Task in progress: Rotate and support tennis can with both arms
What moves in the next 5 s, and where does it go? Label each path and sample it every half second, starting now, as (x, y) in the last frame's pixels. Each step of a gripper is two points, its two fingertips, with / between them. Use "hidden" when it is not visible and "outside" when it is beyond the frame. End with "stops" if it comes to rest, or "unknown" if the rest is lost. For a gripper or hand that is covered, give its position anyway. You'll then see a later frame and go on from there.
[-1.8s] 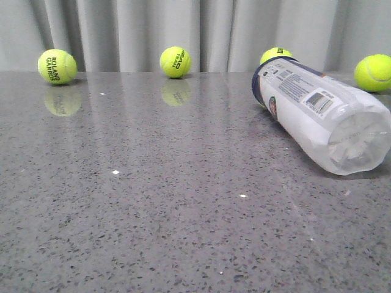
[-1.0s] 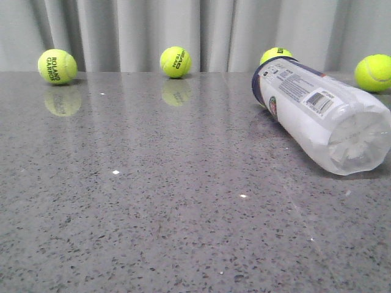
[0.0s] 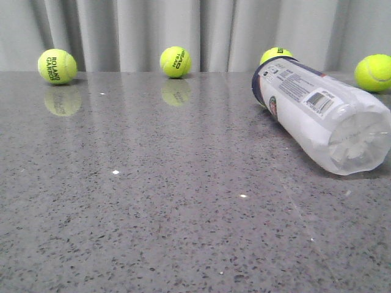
white and blue tennis can: (318, 112) (318, 112) (318, 112) (318, 112) (319, 112) (324, 105) (303, 60) (221, 49) (198, 85) (194, 105) (191, 107)
robot's right gripper: outside outside outside (291, 30)/(345, 45) (271, 88)/(320, 98) (272, 101)/(312, 109) (247, 47)/(278, 51) (187, 58)/(190, 46) (176, 104)/(170, 87) (177, 123)/(170, 102) (168, 104)/(163, 83)

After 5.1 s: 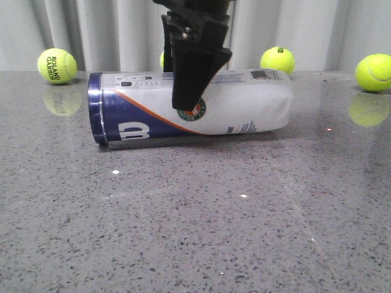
robot's left gripper: outside outside outside outside outside outside outside outside outside outside (12, 63)/(37, 28)
robot's right gripper: (163, 94)/(161, 73) (171, 29)/(193, 17) outside outside outside outside outside outside stops

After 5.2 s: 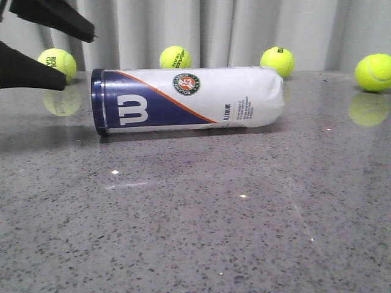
white and blue tennis can: (187, 100) (191, 95) (195, 89) (198, 69) (200, 28) (179, 2) (143, 14) (132, 29) (139, 46) (166, 40) (175, 39)
robot's left gripper: (45, 77)/(67, 44) (116, 93)/(136, 59) (127, 94)/(139, 74) (140, 67)/(142, 62) outside outside outside outside outside outside outside

